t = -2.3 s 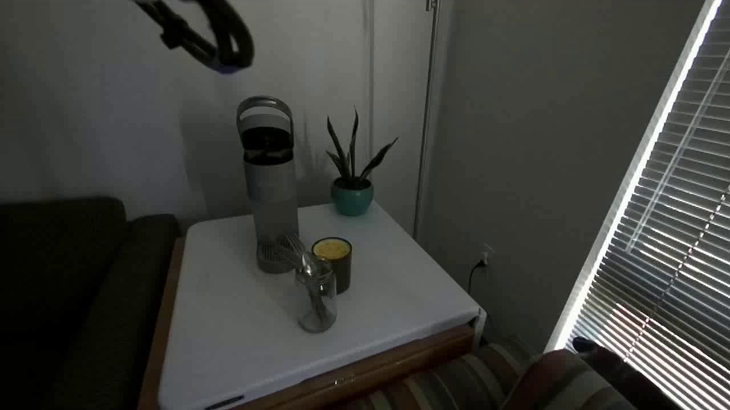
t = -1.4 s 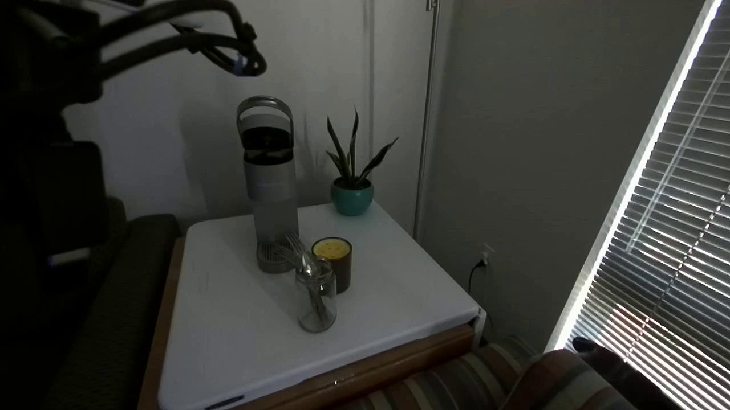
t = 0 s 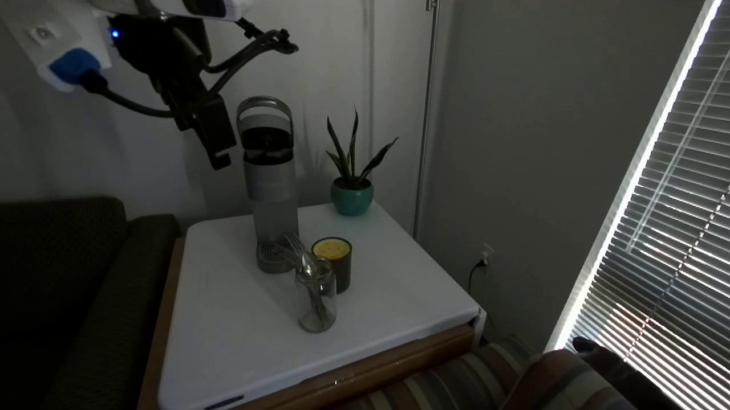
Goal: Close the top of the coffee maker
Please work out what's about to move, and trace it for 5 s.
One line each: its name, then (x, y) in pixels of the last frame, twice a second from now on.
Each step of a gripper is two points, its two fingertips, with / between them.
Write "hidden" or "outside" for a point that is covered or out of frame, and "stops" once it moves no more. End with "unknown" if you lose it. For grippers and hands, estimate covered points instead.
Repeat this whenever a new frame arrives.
gripper: (222, 164)/(189, 130) (210, 142)/(174, 111) (227, 116)/(188, 91) (212, 120)/(172, 95) (211, 101)/(172, 75) (237, 92)/(214, 65) (245, 95)/(238, 81) (269, 88)/(269, 88) (268, 107)/(267, 103) (266, 120)/(266, 119) (266, 133)/(266, 133)

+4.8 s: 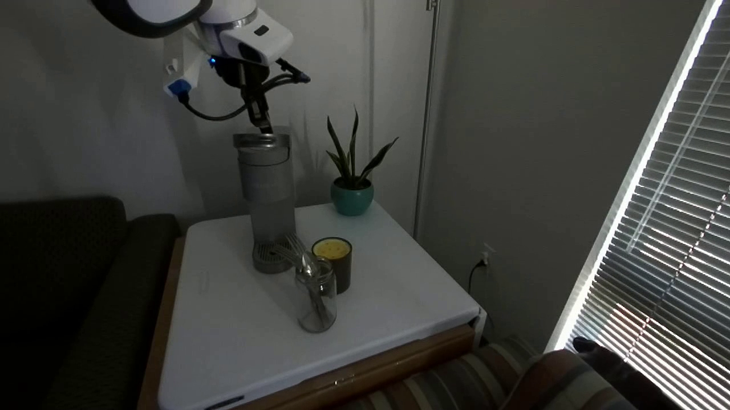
gripper: (267, 133)/(267, 133) (263, 134)/(263, 134) (252, 147)/(252, 146) (246, 152)/(246, 152) (245, 152)/(245, 152) (244, 151)/(244, 151) (240, 155)/(240, 154) (240, 155)/(240, 154) (239, 155)/(239, 154) (223, 140)/(223, 139) (231, 162)/(231, 162)

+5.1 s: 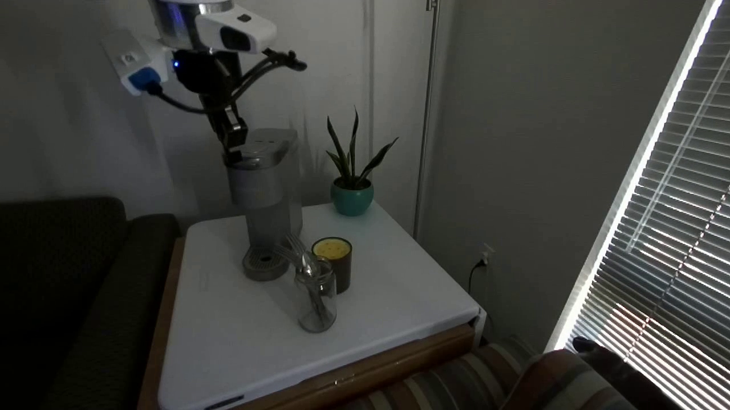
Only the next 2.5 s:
gripper: (235, 161)/(235, 160) (211, 97)/(211, 97) (202, 67)/(202, 67) (204, 66)/(192, 67) (198, 61)/(168, 60) (189, 57)/(156, 47)

